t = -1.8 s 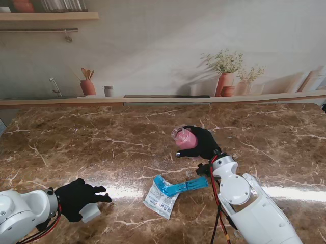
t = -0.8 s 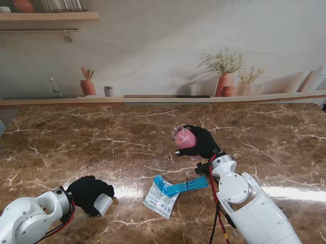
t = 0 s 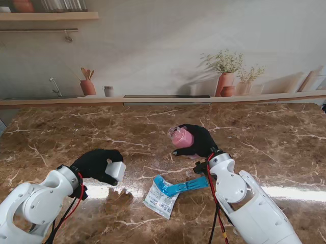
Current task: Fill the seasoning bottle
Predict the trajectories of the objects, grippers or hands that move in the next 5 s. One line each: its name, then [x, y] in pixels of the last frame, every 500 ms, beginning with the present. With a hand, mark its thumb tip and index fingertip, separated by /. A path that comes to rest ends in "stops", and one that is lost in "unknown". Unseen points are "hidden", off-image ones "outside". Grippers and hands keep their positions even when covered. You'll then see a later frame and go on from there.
white square bottle cap: [116, 171] [141, 141] [156, 131] [164, 130] [165, 129] [167, 126] [168, 124] [168, 122] [169, 122] [169, 122] [171, 119]
clear bottle of pink seasoning: [184, 140] [181, 141] [181, 143] [178, 143] [176, 144] [175, 143] [175, 142] [175, 141] stops
left hand: [116, 184]/[122, 161] [142, 154]/[147, 132] [158, 143]/[160, 121] [166, 142]/[168, 120] [167, 141]/[171, 119] [166, 138]/[176, 117] [164, 134]/[182, 116] [170, 132]/[177, 107] [165, 132]/[178, 111] [169, 131]/[177, 111] [177, 127]/[176, 107]
right hand: [173, 154]/[178, 127] [172, 155]/[175, 129] [170, 156]/[174, 130] [166, 155]/[172, 129] [162, 153]/[172, 128] [160, 149]/[172, 126] [160, 146]/[174, 124] [160, 145]/[174, 123] [160, 145]/[175, 123] [160, 145]/[175, 122] [160, 142]/[176, 121]

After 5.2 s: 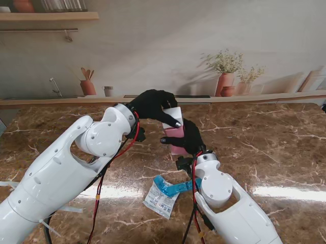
white square bottle cap: [172, 117] [172, 117] [172, 116] [172, 115] [171, 114] [170, 115] [167, 116] [168, 117] [167, 117] stops
left hand: [179, 125]/[176, 106] [180, 124]/[176, 105] [175, 125]/[180, 106] [171, 125]/[183, 104] [174, 118]/[177, 99] [168, 124]/[187, 101] [176, 115]/[168, 104] [168, 121]/[179, 109] [164, 116]/[171, 109] [170, 117]/[159, 108] [164, 125]/[163, 110]

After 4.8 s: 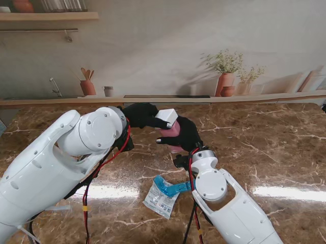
white square bottle cap: [166, 119] [165, 119] [164, 120] [161, 121] [164, 120] [168, 119] [173, 120] [187, 114] [212, 110] [214, 117] [216, 124]
clear bottle of pink seasoning: [172, 136] [172, 136] [171, 137] [170, 138] [171, 138] [174, 138] [178, 138] [190, 132] [212, 128] [214, 134] [216, 139]
left hand: [171, 126]/[158, 112] [151, 124]/[171, 108] [166, 119]/[162, 109] [172, 120]/[164, 111] [165, 130]/[174, 114] [165, 129]/[180, 115] [165, 128]/[181, 114] [162, 126]/[171, 101] [157, 138]/[163, 115] [157, 144]/[161, 123] [156, 151]/[159, 131]
right hand: [156, 141]/[173, 117] [156, 141]/[173, 117] [156, 141]/[172, 117] [153, 143]/[169, 118] [155, 142]/[170, 118] [159, 141]/[174, 118] [163, 141]/[179, 118] [176, 134]/[191, 114] [199, 128]/[204, 116] [203, 133]/[211, 121] [206, 137]/[218, 126]

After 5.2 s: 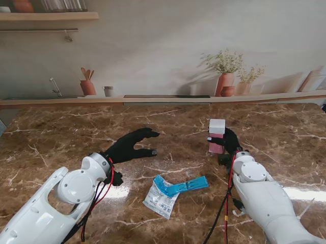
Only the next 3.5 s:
white square bottle cap: [217, 126] [217, 129] [219, 130] [222, 132] stops
right hand: [207, 139]/[220, 128] [208, 142]/[221, 130] [210, 143]/[223, 130] [215, 145]/[225, 128] [227, 143]/[235, 120] [228, 140]/[232, 116] [205, 144]/[203, 119] [193, 147]/[190, 121]

